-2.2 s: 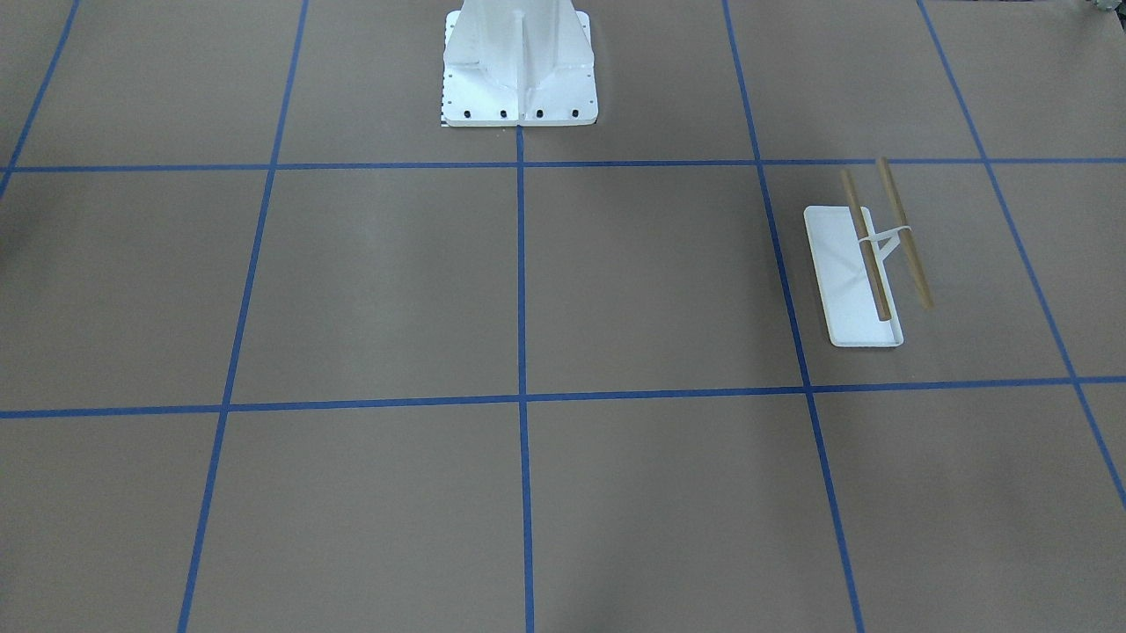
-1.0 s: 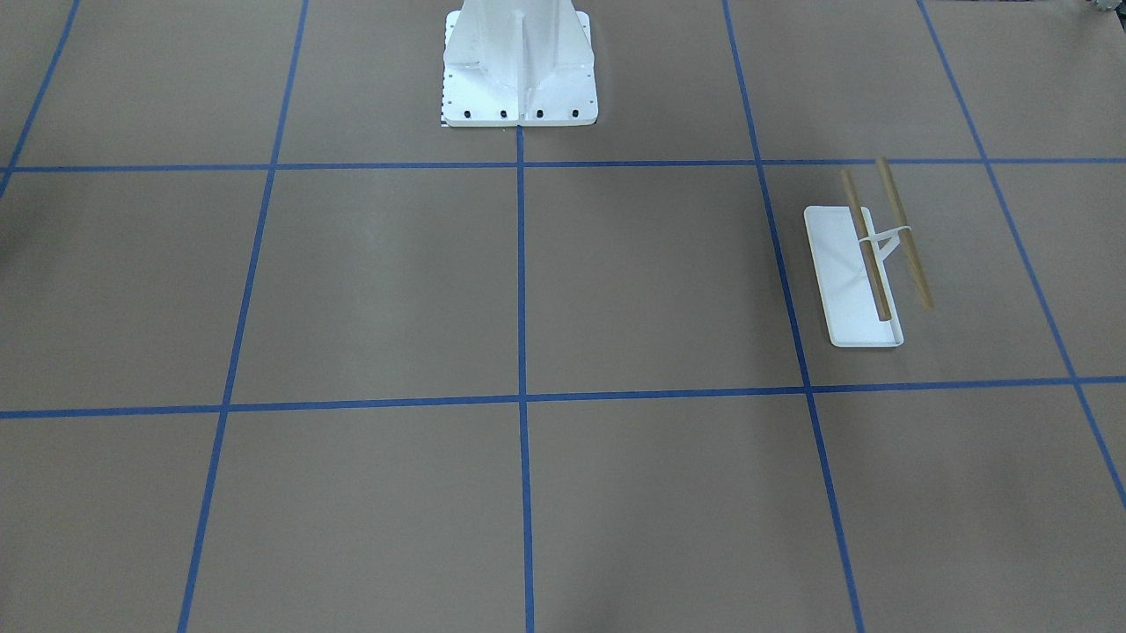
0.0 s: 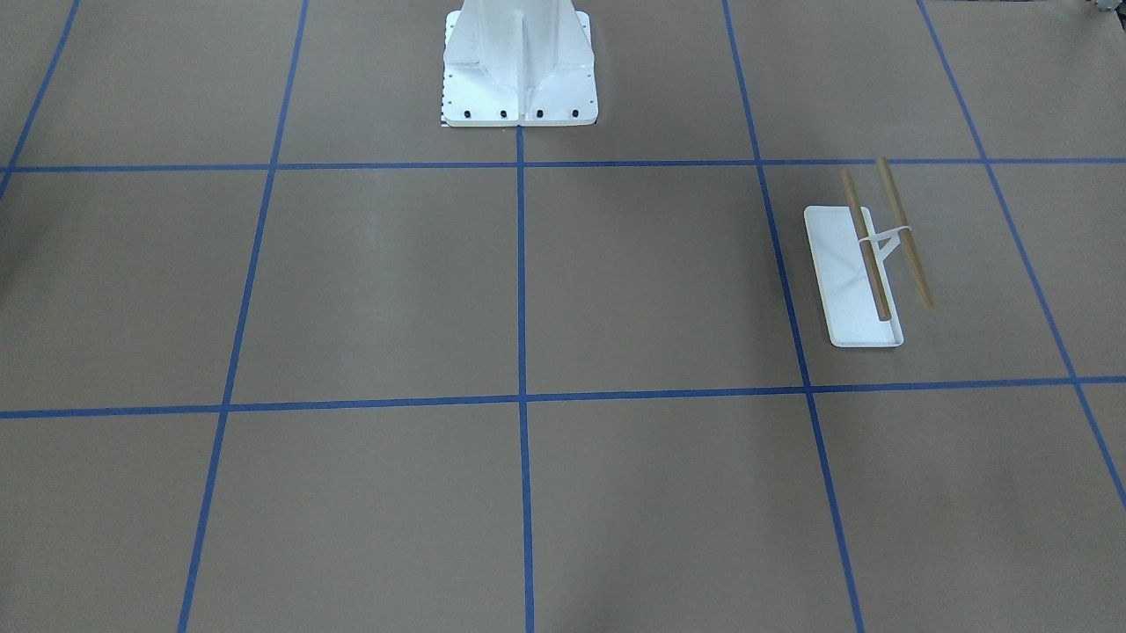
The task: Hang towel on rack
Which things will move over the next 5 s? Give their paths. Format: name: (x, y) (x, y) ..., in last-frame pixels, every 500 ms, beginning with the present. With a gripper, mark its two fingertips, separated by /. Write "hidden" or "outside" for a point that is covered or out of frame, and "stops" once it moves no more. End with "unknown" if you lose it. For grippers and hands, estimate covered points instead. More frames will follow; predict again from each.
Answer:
blue towel: hidden hidden hidden hidden (242, 328) (316, 316) (391, 303) (419, 293) (446, 283) (465, 277) (461, 279)
robot's left gripper: outside outside outside (1104, 354)/(1045, 365) (935, 344)/(884, 368) (793, 312)/(753, 352) (694, 284)/(656, 325) (623, 259)/(581, 299) (577, 241)/(535, 283) (538, 231)/(503, 278) (521, 223)/(488, 272)
robot's right gripper: outside outside outside (64, 309)/(63, 309) (180, 263)/(180, 263) (262, 242)/(262, 242) (397, 216)/(396, 216) (452, 193)/(452, 193) stops

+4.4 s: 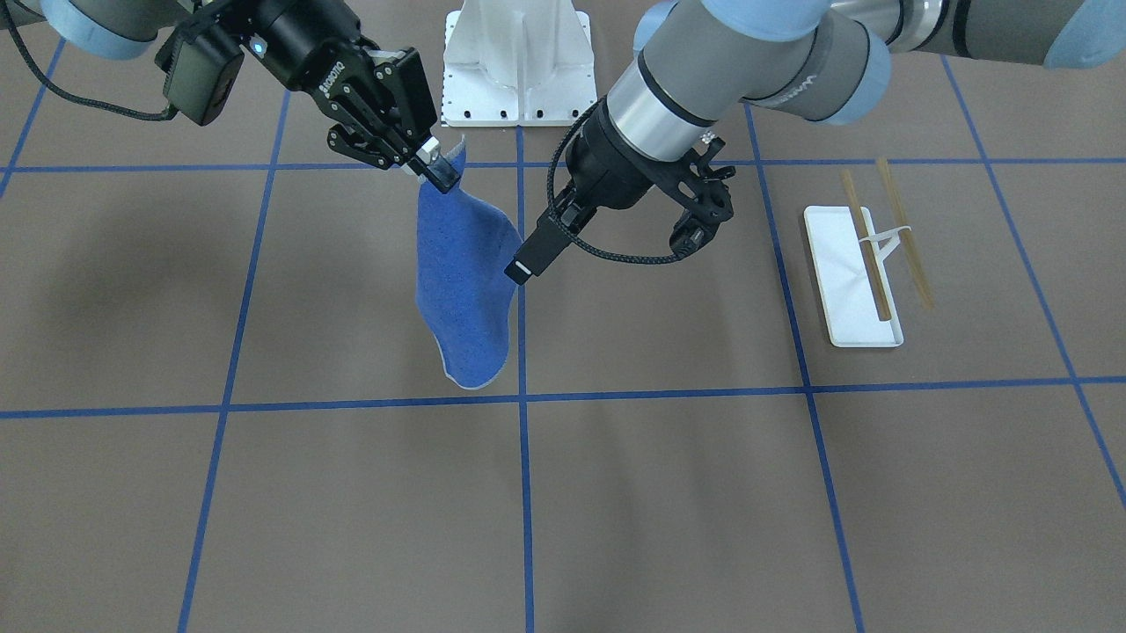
blue towel: (466, 276) (462, 279) (458, 281) (459, 277) (460, 274) (464, 267) (484, 255) (518, 242) (564, 250) (617, 270) (670, 291)
robot's left gripper: (544, 233)/(508, 279) (525, 225)/(492, 273) (514, 219)/(485, 271) (508, 217)/(481, 270) (501, 214)/(476, 266) (490, 243)/(483, 259) (495, 257)/(495, 259) (542, 251)/(541, 252) (608, 234)/(607, 234) (651, 252)/(650, 253) (731, 317)/(730, 317)
robot's right gripper: (456, 187)/(455, 188) (451, 187)/(450, 188) (449, 188)/(448, 189) (461, 179)/(460, 180) (474, 172)/(474, 173) (473, 173)/(472, 174) (468, 174)/(454, 186) (416, 171)/(361, 212) (331, 256)/(259, 293) (275, 285)/(200, 320) (213, 326)/(137, 355)

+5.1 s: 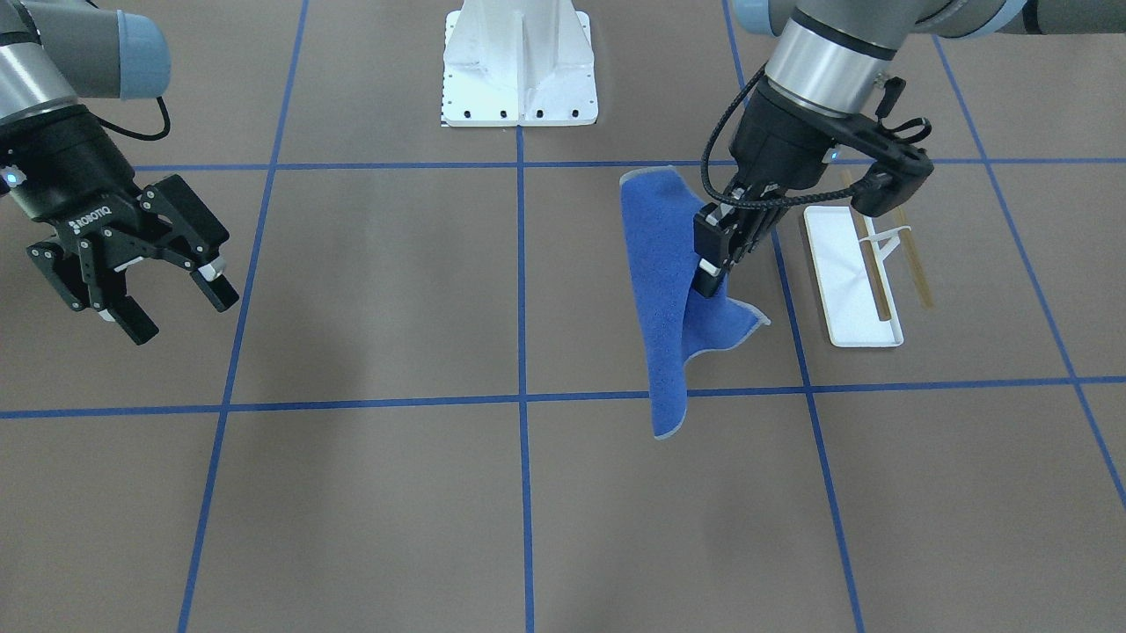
blue towel: (677, 294) (759, 287) (835, 279) (848, 248) (861, 218) (878, 222) (896, 231) (901, 239) (888, 247) (878, 253) (878, 253)
robot's left gripper: (742, 322)/(741, 322) (804, 304)/(802, 304) (856, 262)/(855, 262) (873, 211)/(871, 211) (883, 185)/(881, 185) (914, 195)/(913, 194) (968, 234)/(966, 234) (971, 242)/(969, 242) (997, 248)/(950, 238) (1068, 248)/(989, 236) outside/(1098, 251)
robot's right gripper: (206, 331)/(129, 359) (113, 385)/(29, 412) outside outside outside outside outside outside outside outside outside

